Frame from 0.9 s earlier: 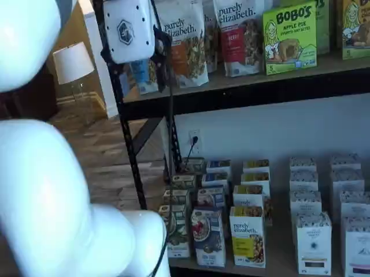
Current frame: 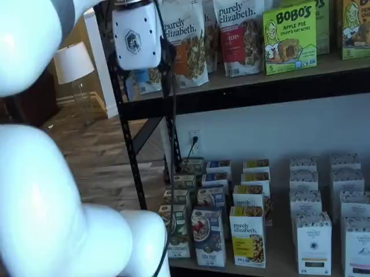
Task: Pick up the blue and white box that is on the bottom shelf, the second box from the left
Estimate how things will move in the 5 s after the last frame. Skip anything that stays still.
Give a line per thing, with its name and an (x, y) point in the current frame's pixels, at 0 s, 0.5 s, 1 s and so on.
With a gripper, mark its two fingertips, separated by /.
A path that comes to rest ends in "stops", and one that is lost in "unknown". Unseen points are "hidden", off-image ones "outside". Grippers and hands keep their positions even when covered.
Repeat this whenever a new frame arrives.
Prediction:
gripper: (132, 95)/(165, 93) (141, 108)/(172, 106) (148, 127)/(178, 127) (154, 152)/(182, 152) (160, 174)/(187, 174) (162, 192)/(188, 193) (166, 206)/(191, 207) (170, 215)/(194, 216) (173, 212)/(196, 212) (177, 209)/(199, 209) (180, 212)/(201, 211)

